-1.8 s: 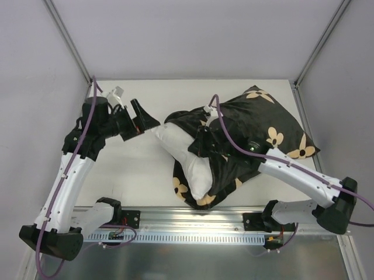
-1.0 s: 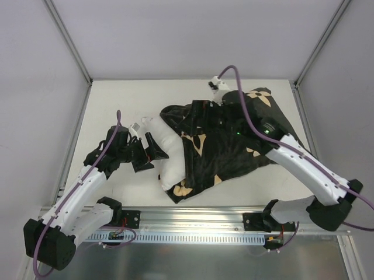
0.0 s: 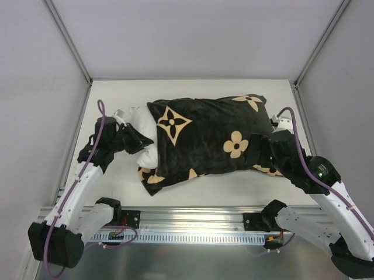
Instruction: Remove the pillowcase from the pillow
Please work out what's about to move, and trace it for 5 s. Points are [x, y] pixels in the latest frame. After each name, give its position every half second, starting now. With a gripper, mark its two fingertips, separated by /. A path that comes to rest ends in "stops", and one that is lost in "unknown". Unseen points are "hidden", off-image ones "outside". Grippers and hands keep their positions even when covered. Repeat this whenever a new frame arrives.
white pillow: [200, 135] [187, 136] [184, 133] [200, 136] [216, 150] [215, 150] [216, 149] [216, 149] [214, 147] [205, 144] [200, 145]
black flower-patterned pillowcase: [207, 139] [197, 140] [194, 136] [207, 139] [223, 150] [223, 148] [228, 148] [229, 148] [233, 146] [233, 144] [225, 142]
robot's left gripper: [152, 142]/[153, 141] [134, 142]/[135, 141] [134, 136]/[135, 136] [125, 122]/[126, 122] [120, 138]/[121, 138] [132, 149]/[144, 135] [140, 152]/[151, 136] [151, 142]/[152, 141] [149, 136]/[150, 135] [138, 122]/[138, 121] [128, 133]/[142, 121]
robot's right gripper: [245, 152]/[268, 154] [256, 161]/[278, 167] [248, 155]/[248, 155] [268, 119]/[269, 119] [278, 155]/[290, 164] [233, 121]/[254, 124] [163, 134]/[182, 123] [164, 132]/[174, 125] [206, 106]/[207, 106] [215, 103]/[233, 104] [216, 134]/[237, 131]

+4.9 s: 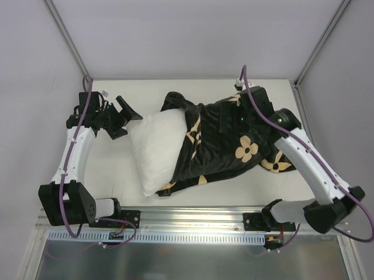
white pillow: [200, 145] [200, 145] [200, 145] [196, 137] [188, 132] [176, 132] [166, 132] [164, 136] [163, 144] [164, 150] [164, 150]
black flower-patterned pillowcase: [225, 142] [225, 141] [226, 141] [229, 141] [230, 143] [215, 143] [200, 140] [206, 142] [208, 151] [207, 156] [207, 158]
robot's left gripper: [129, 131]/[142, 117] [132, 163]/[149, 155] [146, 181]/[161, 174] [153, 158]/[154, 157] [137, 136]/[137, 136] [116, 126]/[116, 125] [113, 125]/[114, 124] [103, 124]/[103, 123] [106, 137]/[108, 122] [93, 124]/[108, 107] [108, 130]/[127, 116]
robot's right gripper: [218, 126]/[239, 125] [188, 161]/[209, 153] [176, 162]/[191, 157] [216, 150]/[216, 150] [223, 151]/[243, 151] [245, 162]/[267, 165] [245, 176]/[245, 176] [297, 133]/[297, 133] [287, 152]/[296, 164] [246, 117]/[267, 124] [158, 112]/[179, 108]

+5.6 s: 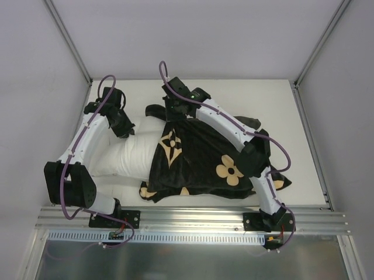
white pillow: [164, 150] [166, 149] [161, 153] [161, 153] [158, 151] [141, 139] [141, 144] [142, 147] [143, 147] [144, 145] [145, 138]
black flower-patterned pillowcase: [208, 158] [224, 162] [215, 160] [215, 160] [212, 159] [209, 149] [211, 152] [208, 154] [207, 154] [208, 151] [215, 141]
robot's left gripper: [133, 136]/[134, 136] [129, 133]/[130, 132] [126, 137]/[127, 136] [127, 137]/[127, 136] [122, 134]/[123, 134] [98, 125]/[99, 124] [90, 124]/[90, 122] [97, 137]/[112, 120] [119, 174]/[138, 163] [136, 163]/[137, 163] [120, 144]/[121, 143]
robot's right gripper: [170, 121]/[170, 121] [225, 118]/[225, 118] [250, 117]/[269, 126] [246, 120]/[255, 135] [250, 117]/[250, 117] [300, 115]/[300, 115] [312, 120]/[312, 120] [264, 116]/[281, 127] [219, 179]/[238, 174] [217, 182]/[226, 179] [249, 154]/[249, 154]

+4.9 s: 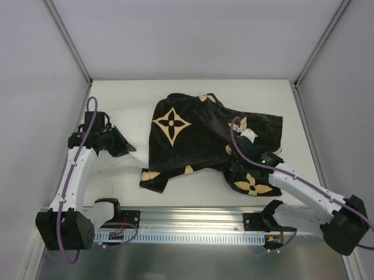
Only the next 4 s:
white pillow: [150, 137] [130, 142] [133, 154] [133, 155] [133, 155] [130, 149] [135, 125] [137, 123] [138, 123]
black flower-patterned pillowcase: [210, 140] [231, 146] [238, 150] [235, 150] [235, 149] [251, 148] [276, 142] [275, 146] [275, 148]
robot's left gripper: [132, 149]/[133, 149] [106, 144]/[106, 143] [106, 143]/[120, 128] [135, 149]/[155, 143] [147, 148]/[147, 148] [134, 138]/[135, 138] [128, 100]/[129, 100] [127, 104]/[143, 89] [122, 112]/[141, 104]
robot's right gripper: [233, 163]/[233, 163] [282, 154]/[282, 154] [264, 137]/[283, 147] [208, 142]/[228, 140] [205, 138]/[205, 138] [275, 116]/[275, 116] [312, 100]/[312, 100] [263, 100]/[280, 110] [273, 118]/[295, 128]

